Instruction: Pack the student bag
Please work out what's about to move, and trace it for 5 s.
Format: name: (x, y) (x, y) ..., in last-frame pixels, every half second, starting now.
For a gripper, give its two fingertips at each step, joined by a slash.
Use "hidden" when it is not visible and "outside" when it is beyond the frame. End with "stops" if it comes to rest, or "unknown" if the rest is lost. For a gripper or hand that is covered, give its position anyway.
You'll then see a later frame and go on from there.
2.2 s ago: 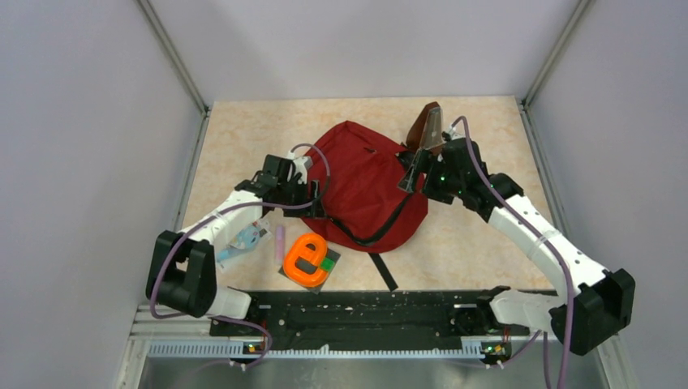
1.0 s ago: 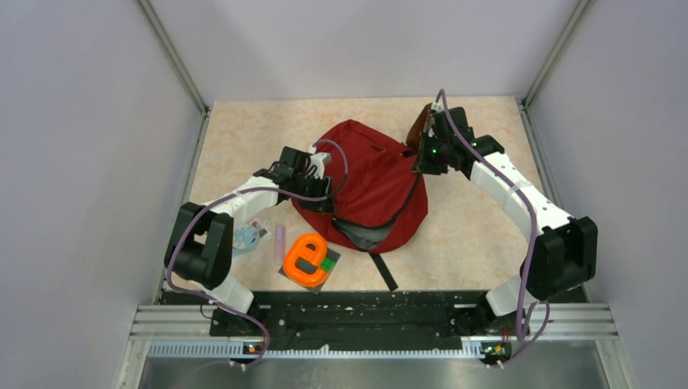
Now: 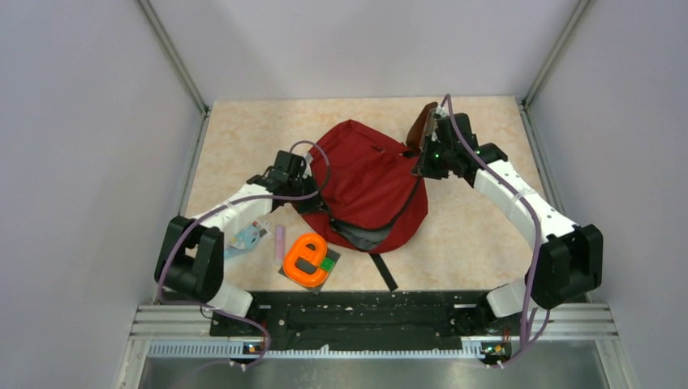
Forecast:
robot's left gripper: (330, 210)/(330, 210) (334, 206)/(334, 206) (339, 215)/(339, 215) (337, 207)/(337, 207) (339, 204)/(339, 204) (338, 201)/(338, 201) (336, 198)/(336, 198) (313, 199)/(331, 187) (300, 218)/(317, 201) (319, 213)/(319, 213) (316, 205)/(316, 205)
robot's right gripper: (414, 172)/(414, 172) (414, 170)/(414, 171) (401, 161)/(422, 158) (354, 217)/(366, 206) (334, 213)/(342, 204) (329, 211)/(336, 204) (332, 206)/(332, 206) (337, 207)/(337, 207) (340, 208)/(340, 208) (344, 216)/(344, 216) (362, 217)/(362, 217)

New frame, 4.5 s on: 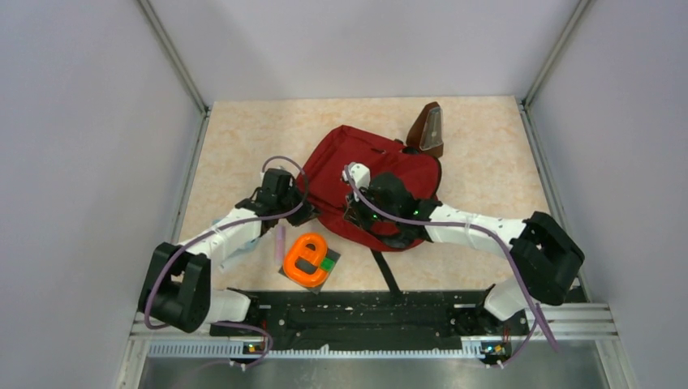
red backpack: (370, 187) (367, 186) (344, 179) (340, 176) stops
robot's left gripper: (319, 212)/(319, 212) (315, 205)/(315, 205) (291, 180)/(291, 180) (275, 183)/(290, 172) (287, 212)/(299, 196) (297, 214)/(309, 199) (307, 224)/(320, 208) (314, 219)/(317, 216) stops
robot's right gripper: (345, 216)/(345, 216) (363, 218)/(363, 218) (380, 221)/(380, 221) (365, 217)/(367, 215) (331, 226)/(338, 218) (325, 237)/(331, 230) (326, 236)/(332, 231) (327, 239)/(332, 235) (324, 240)/(332, 233) (319, 235)/(325, 232) (324, 234)/(327, 232)

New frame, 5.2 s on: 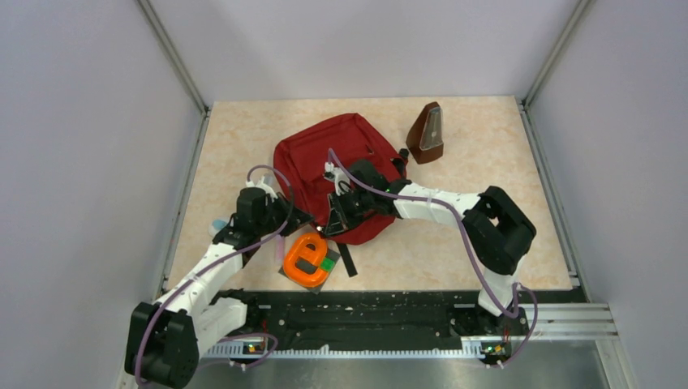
red backpack: (339, 176) (337, 176) (337, 170) (335, 167) (334, 163) (334, 163) (334, 163) (319, 161) (302, 158) (294, 159) (292, 161)
yellow triangle ruler: hidden hidden hidden hidden (357, 202) (357, 202) (357, 202) (353, 202) (349, 200) (343, 197) (341, 195)
robot's left gripper: (313, 217)/(313, 217) (307, 216)/(307, 216) (296, 194)/(296, 194) (284, 176)/(292, 169) (278, 201)/(292, 188) (292, 218)/(302, 203) (310, 210)/(311, 209) (283, 155)/(283, 155) (253, 159)/(253, 159) (232, 155)/(246, 141) (242, 201)/(256, 181)
robot's right gripper: (327, 232)/(327, 232) (336, 225)/(336, 225) (356, 216)/(356, 216) (353, 206)/(353, 206) (336, 209)/(336, 209) (333, 210)/(333, 210) (334, 209)/(334, 209) (335, 174)/(335, 174) (353, 180)/(353, 180) (349, 183)/(349, 183) (321, 189)/(332, 182)

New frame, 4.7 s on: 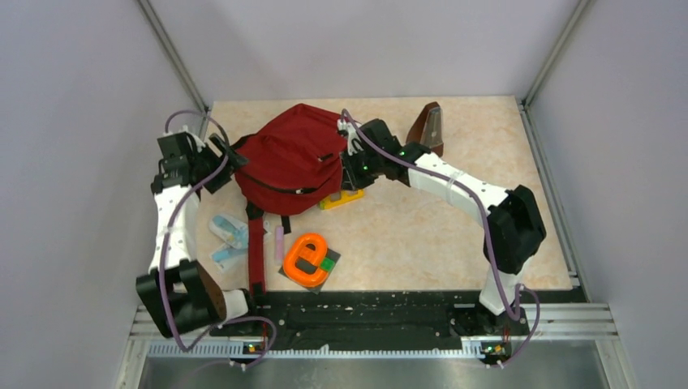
robot's left gripper: (230, 177)/(247, 160) (250, 213)/(262, 192) (256, 212)/(265, 194) (260, 210)/(265, 201) (259, 206)/(259, 206) (252, 202)/(259, 190) (260, 209)/(268, 190) (270, 197)/(270, 197) (263, 197)/(263, 197) (259, 202)/(259, 202) (260, 203)/(260, 203)
robot's right gripper: (342, 188)/(344, 187) (306, 188)/(317, 180) (299, 202)/(306, 194) (301, 204)/(301, 204) (312, 200)/(312, 200) (327, 192)/(327, 192) (323, 200)/(323, 200) (326, 196)/(326, 196) (345, 180)/(345, 180) (354, 173)/(359, 170) (343, 149)/(362, 144)

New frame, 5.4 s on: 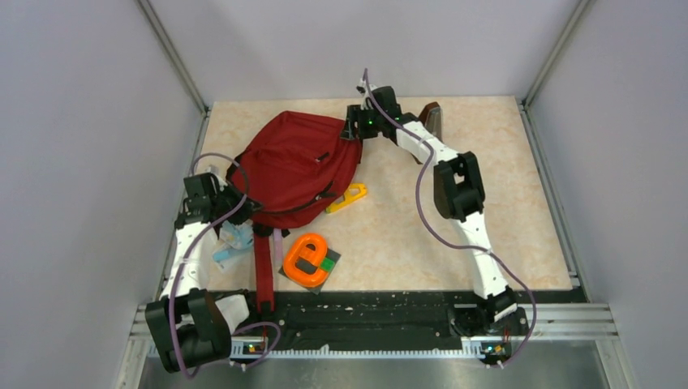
red backpack: (295, 169) (288, 155) (307, 145) (326, 168) (331, 184) (332, 189) (332, 189) (332, 189) (334, 190) stops
yellow triangle ruler: (345, 196) (337, 195) (331, 197) (329, 199) hidden hidden hidden hidden hidden hidden hidden
robot's left gripper: (261, 205)/(261, 205) (233, 148)/(233, 148) (247, 99)/(247, 99) (274, 115)/(277, 114) (239, 150)/(255, 145) (283, 174)/(301, 173) (301, 197)/(317, 197) (309, 202)/(326, 202) (329, 200)/(338, 201) (337, 204)/(338, 205) (332, 210)/(334, 210)
robot's right gripper: (341, 136)/(353, 135) (344, 133)/(344, 133) (368, 155)/(368, 155) (377, 194)/(377, 194) (369, 203)/(386, 191) (345, 204)/(359, 196) (345, 207)/(350, 203) (347, 201)/(347, 201) (345, 185)/(345, 185) (351, 165)/(351, 165) (342, 153)/(342, 153)

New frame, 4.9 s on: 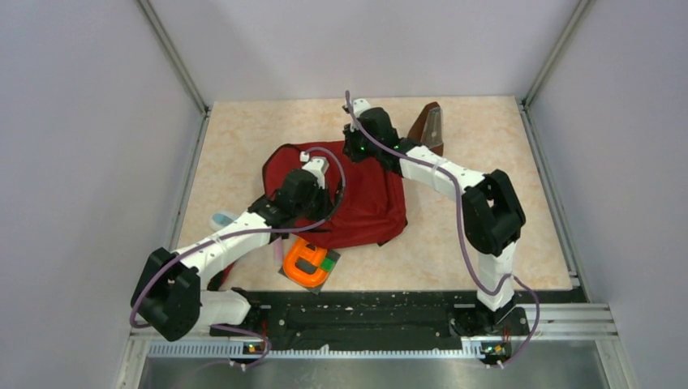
robot's left gripper: (333, 209)/(335, 210) (325, 203)/(337, 200) (329, 201)/(331, 201) (329, 202)/(329, 202) (330, 202)/(330, 202) (329, 203)/(329, 203) (329, 207)/(329, 207) (331, 211)/(331, 211) (321, 212)/(329, 211) (313, 196)/(329, 189) (319, 196)/(320, 196)
robot's right gripper: (343, 151)/(343, 151) (341, 172)/(351, 168) (339, 175)/(348, 172) (335, 181)/(342, 178) (327, 182)/(334, 179) (330, 186)/(331, 186) (332, 171)/(332, 171) (332, 150)/(332, 150) (318, 141)/(331, 137) (336, 158)/(354, 151) (336, 179)/(353, 172)

